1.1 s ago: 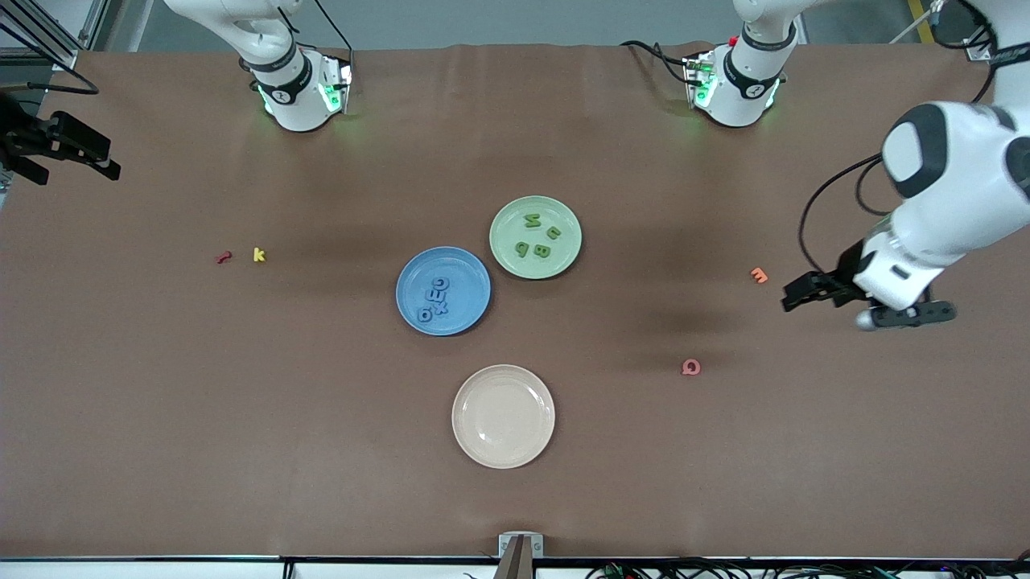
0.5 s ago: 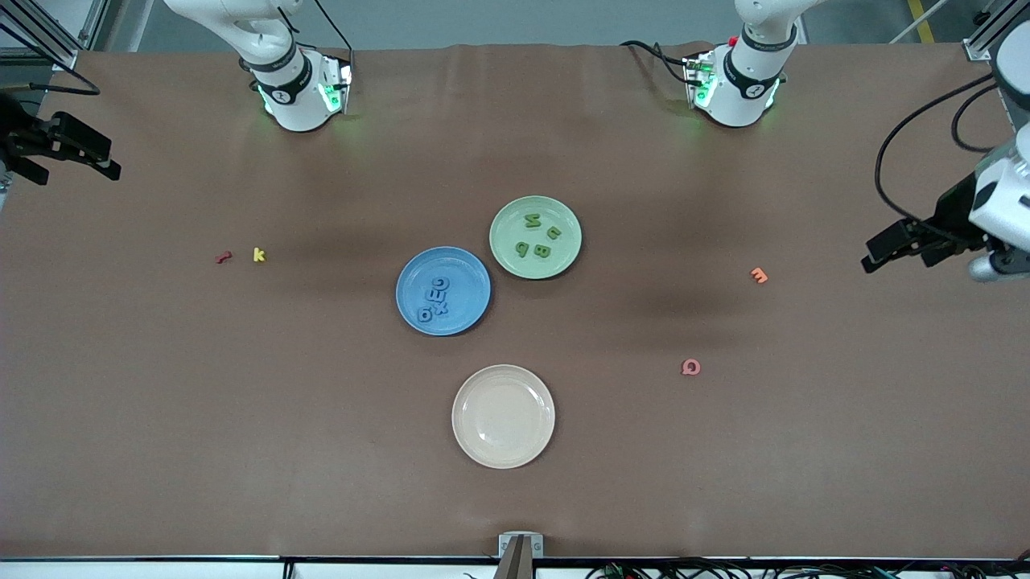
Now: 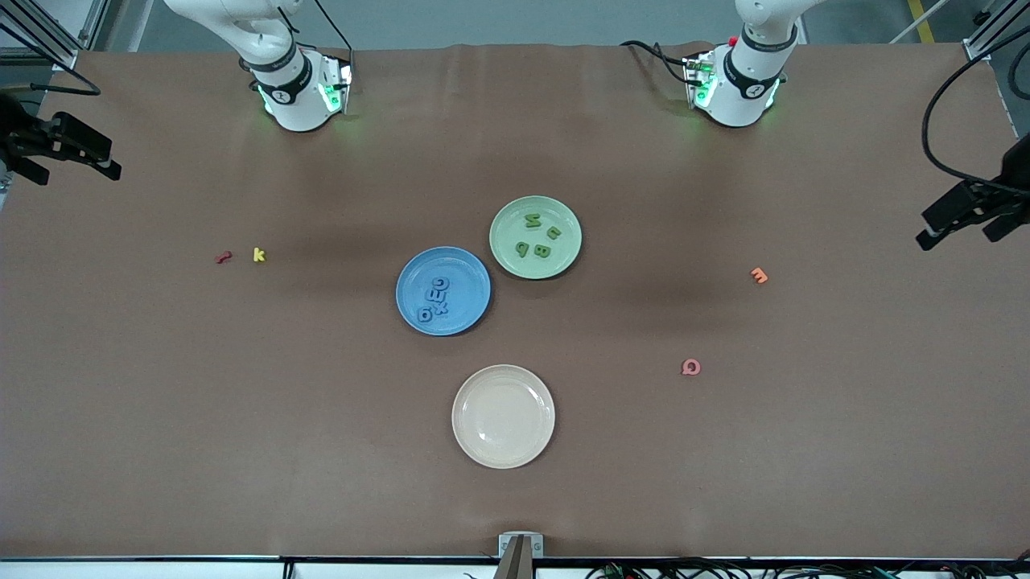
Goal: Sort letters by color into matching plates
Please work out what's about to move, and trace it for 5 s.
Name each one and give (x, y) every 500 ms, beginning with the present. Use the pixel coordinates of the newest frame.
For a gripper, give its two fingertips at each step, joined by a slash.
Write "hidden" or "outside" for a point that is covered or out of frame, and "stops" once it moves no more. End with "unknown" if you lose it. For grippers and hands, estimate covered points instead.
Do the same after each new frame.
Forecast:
robot's left gripper: (922, 246)/(985, 238) (947, 253)/(1012, 246) (946, 262)/(1013, 257) (954, 262)/(1020, 256) (958, 262)/(1024, 255) (965, 260)/(1028, 253) (965, 259)/outside (960, 259)/(1026, 251) (911, 228)/(976, 226) (908, 220)/(977, 220) (906, 220)/(975, 220)

